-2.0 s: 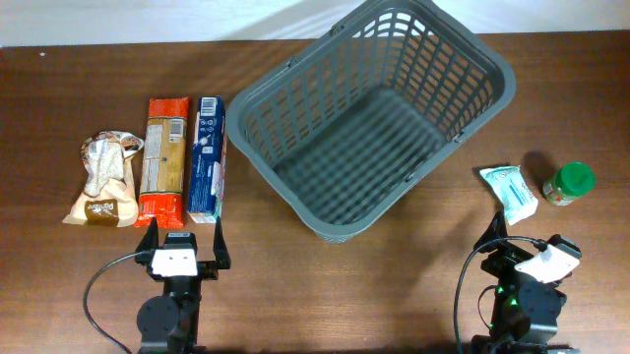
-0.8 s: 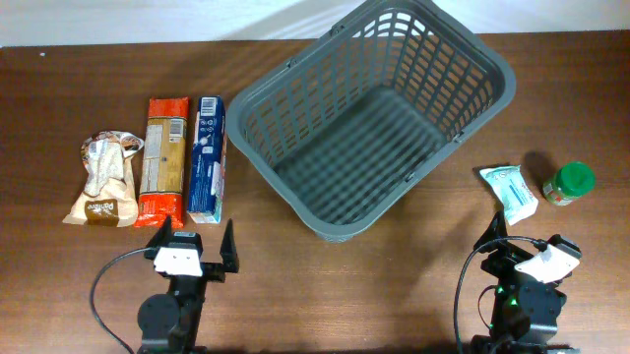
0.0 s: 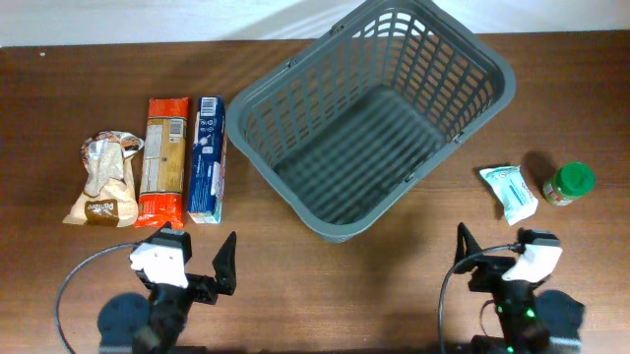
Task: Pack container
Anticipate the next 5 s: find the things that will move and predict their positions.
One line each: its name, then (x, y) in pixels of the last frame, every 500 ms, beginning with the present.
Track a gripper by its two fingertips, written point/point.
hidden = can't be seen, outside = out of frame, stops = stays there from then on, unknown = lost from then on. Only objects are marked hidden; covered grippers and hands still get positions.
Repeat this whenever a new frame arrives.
grey plastic basket: (369, 118) (369, 118) (369, 118) (369, 118) (369, 118) (369, 118) (369, 118) (369, 118) (372, 103) (377, 92) (388, 85)
robot's left gripper: (177, 227)/(232, 234) (154, 172)/(217, 179) (159, 141)/(220, 145) (223, 165)/(223, 165) (258, 204)/(258, 204) (320, 243)/(320, 243) (368, 245)/(368, 245) (370, 243)/(370, 243) (351, 220)/(351, 220) (328, 194)/(328, 194) (308, 175)/(308, 175)
robot's right gripper: (465, 225)/(517, 228) (511, 186)/(580, 191) (548, 100)/(628, 103) (530, 93)/(554, 92) (511, 94)/(511, 94) (478, 86)/(478, 87) (480, 90)/(480, 90) (477, 96)/(477, 96) (478, 106)/(478, 106) (479, 110)/(479, 110) (477, 117)/(477, 117)

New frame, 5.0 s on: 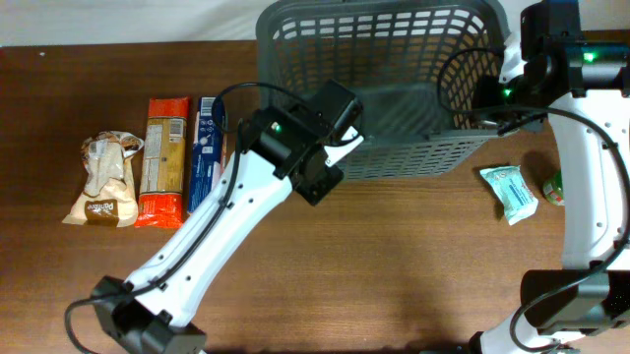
grey plastic basket: (388, 85) (394, 84) (394, 84) (394, 84) (394, 84) (383, 83) (365, 82) (354, 82) stops
robot's left gripper: (308, 175)/(308, 175) (286, 174)/(297, 182) (222, 179)/(229, 183) (218, 186)/(218, 186) (217, 187)/(219, 188) (202, 188)/(229, 199) (202, 188)/(229, 199) (192, 185)/(235, 204) (152, 180)/(202, 189) (157, 165)/(216, 174) (163, 166)/(212, 167)
robot's right gripper: (477, 117)/(477, 117) (478, 97)/(478, 97) (554, 59)/(555, 59) (558, 71)/(558, 71) (534, 71)/(535, 71) (516, 60)/(517, 60) (492, 57)/(492, 57) (487, 60)/(487, 60) (549, 61)/(549, 61) (585, 92)/outside (587, 90)/outside

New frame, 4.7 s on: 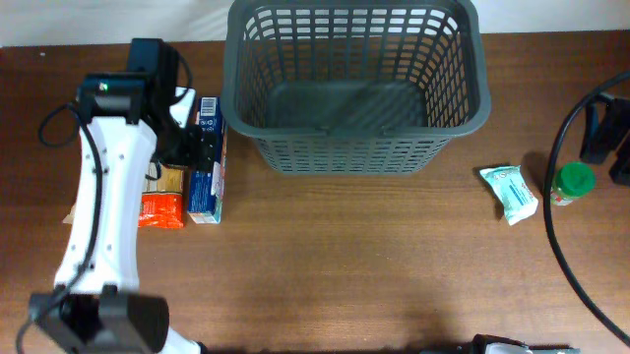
blue tissue multipack: (207, 159) (206, 160) (206, 160) (188, 111) (170, 38) (310, 41) (359, 38) (362, 52) (349, 73) (353, 88) (353, 88)
robot's left gripper: (150, 161)/(206, 164) (179, 172)/(223, 173) (204, 188)/(216, 188) (196, 156)/(202, 156) (168, 37)/(176, 37) (307, 48)/(313, 54) (323, 64)/(325, 72) (322, 47)/(322, 54) (312, 61)/(313, 69) (315, 52)/(322, 98) (156, 35)/(225, 62)
robot's right gripper: (593, 97)/outside (579, 82)/outside (558, 70)/outside (538, 67)/(606, 76) (532, 68)/(598, 77) (573, 71)/outside outside outside stops

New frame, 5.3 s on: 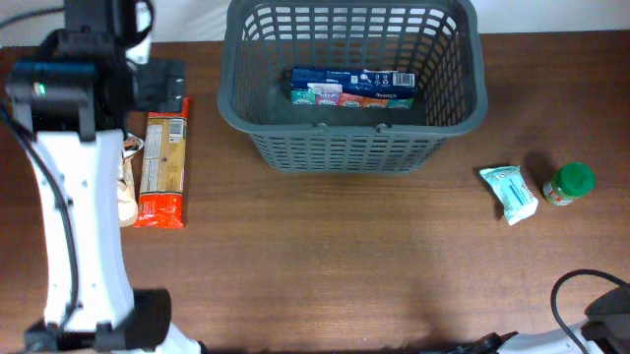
orange spaghetti packet: (163, 162) (163, 162) (163, 162) (164, 158) (151, 113) (210, 78) (309, 89) (361, 101) (357, 106) (353, 110) (350, 113)
robot's left gripper: (95, 89)/(165, 92) (116, 166)/(167, 159) (143, 183)/(186, 179) (165, 179)/(166, 179) (151, 144)/(154, 144) (208, 41)/(212, 43) (321, 69)/(322, 73) (325, 119)/(325, 121) (324, 88)/(330, 131) (232, 27)/(273, 75) (62, 114)/(124, 113)

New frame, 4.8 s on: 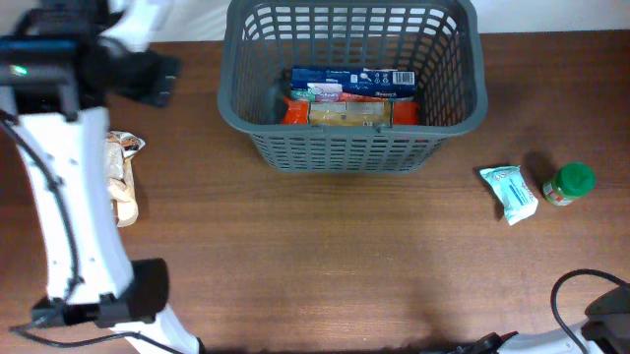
beige and brown food pouch: (105, 180) (105, 180) (106, 180) (108, 179) (106, 172) (101, 159) (164, 119) (290, 72) (365, 58) (360, 93) (356, 128)
robot's left gripper: (95, 59)/(162, 80) (77, 175)/(125, 162) (92, 187)/(136, 173) (101, 189)/(125, 182) (106, 189)/(120, 185) (119, 193)/(119, 193) (101, 68)/(101, 68) (284, 31)/(284, 31) (347, 78)/(347, 78) (355, 114)/(355, 120) (322, 58)/(349, 99)

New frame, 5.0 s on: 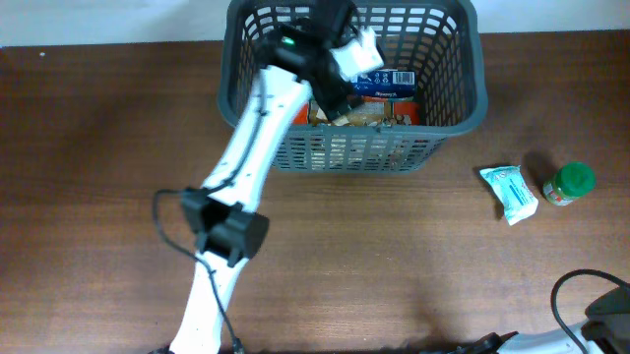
green-lidded jar: (569, 184) (569, 184) (569, 184) (569, 184) (569, 184) (569, 184) (569, 184) (569, 184) (569, 184) (583, 162) (600, 136)
robot's left gripper: (322, 58)/(349, 99) (117, 43)/(178, 48) (73, 68)/(134, 60) stops
robot's right gripper: outside outside outside outside (590, 130)/outside (567, 155)/(609, 182) (549, 171)/(586, 196) (548, 173)/(580, 196) (550, 176)/(576, 195) (553, 180)/(572, 194) (582, 132)/(602, 149)

